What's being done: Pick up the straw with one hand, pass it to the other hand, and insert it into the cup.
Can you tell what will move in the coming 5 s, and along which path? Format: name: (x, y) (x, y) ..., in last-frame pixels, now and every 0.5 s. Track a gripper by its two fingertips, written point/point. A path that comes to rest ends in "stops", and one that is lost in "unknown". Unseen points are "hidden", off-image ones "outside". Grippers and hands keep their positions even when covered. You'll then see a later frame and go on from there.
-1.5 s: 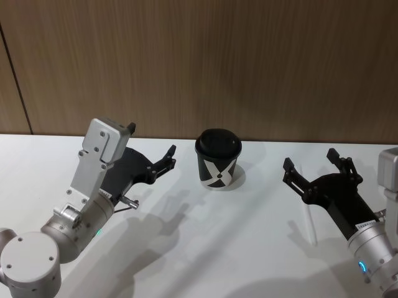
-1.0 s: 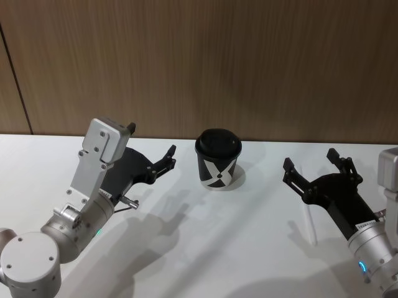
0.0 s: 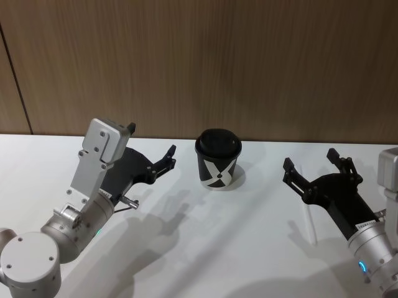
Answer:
robot's right gripper: (287, 161)/(330, 151) (287, 161)/(330, 151) (289, 163)/(331, 153) (296, 180)/(336, 170) (298, 200)/(337, 191) (298, 218)/(338, 209) (299, 225)/(337, 216) (297, 228)/(336, 220) (292, 232)/(330, 224) (289, 231)/(327, 223) (288, 231)/(326, 223)

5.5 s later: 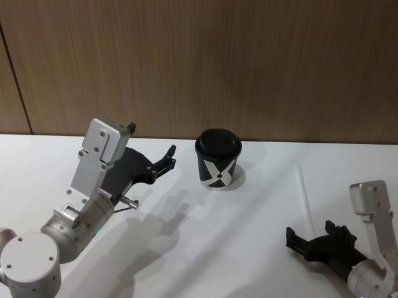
white straw: (306, 204) (306, 204) (306, 204) (306, 204) (287, 202) (287, 202) (294, 196) (308, 166) (322, 142) (319, 121) (300, 110)
robot's right gripper: (289, 231)/(327, 224) (290, 232)/(327, 224) (292, 231)/(324, 225) (301, 230)/(316, 227) (309, 230)/(311, 229) (309, 230)/(311, 229) (315, 220)/(316, 220) (332, 203)/(334, 202) (352, 184)/(354, 183) (358, 164)/(359, 163) (343, 154)/(344, 153)

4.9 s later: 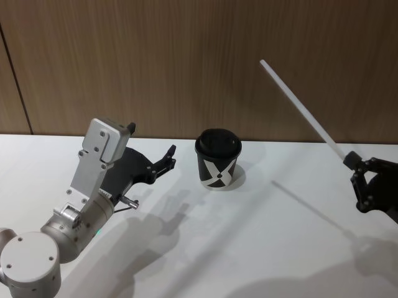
white straw: (305, 111) (280, 104) (266, 100) (262, 99) stops
robot's left gripper: (134, 125)/(172, 147) (134, 125)/(172, 147) (134, 125)/(172, 147) (134, 125)/(172, 147) (145, 126)/(182, 149) (167, 124)/(202, 147) (185, 116)/(218, 132) (197, 105)/(227, 110) (208, 93)/(233, 90) (219, 83)/(239, 76) (227, 79)/(246, 71)
robot's right gripper: (347, 156)/(349, 155) (326, 149)/(327, 147) (313, 144)/(314, 143) (309, 143)/(310, 142) stops

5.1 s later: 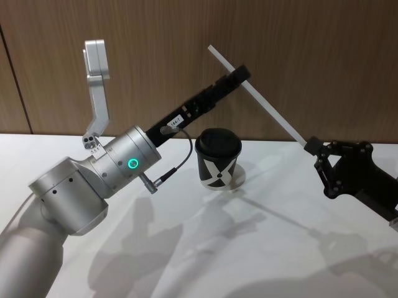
white straw: (260, 98) (260, 98) (260, 99) (259, 100) (258, 101) (252, 99) (241, 97) (229, 96) (223, 95) (219, 94) (220, 93)
robot's left gripper: (228, 79)/(247, 71) (233, 76)/(248, 69) (237, 75)/(242, 72) (237, 75)/(238, 75) (237, 75)/(237, 75) (232, 73)/(233, 73) (229, 71)/(230, 71) (221, 72)/(222, 73) (217, 70)/(218, 71) (219, 72)/(220, 72) (221, 71)/(222, 72)
robot's right gripper: (308, 142)/(309, 141) (308, 142)/(309, 141) (308, 142)/(309, 141) (308, 142)/(309, 141) (300, 146)/(311, 133) (292, 154)/(317, 125) (290, 158)/(321, 122) stops

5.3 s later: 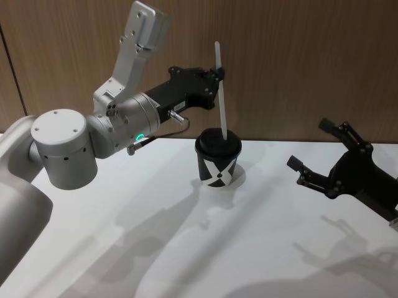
white straw: (221, 92) (220, 92) (223, 92) (225, 96) (226, 99) (228, 114) (233, 133) (237, 137) stops
robot's left gripper: (220, 70)/(221, 71) (219, 70)/(220, 71) (221, 70)/(222, 70) (223, 71)/(224, 71) (224, 74)/(226, 75) (228, 80)/(230, 81) (226, 78)/(240, 87) (216, 76)/(246, 93) (205, 79)/(237, 99) stops
robot's right gripper: (290, 158)/(321, 122) (290, 158)/(321, 122) (290, 158)/(321, 122) (290, 158)/(321, 122) (290, 158)/(321, 122) (290, 158)/(321, 122) (290, 158)/(321, 122) (289, 155)/(321, 119) (281, 110)/(317, 81) (270, 76)/(307, 56) (259, 73)/(295, 55)

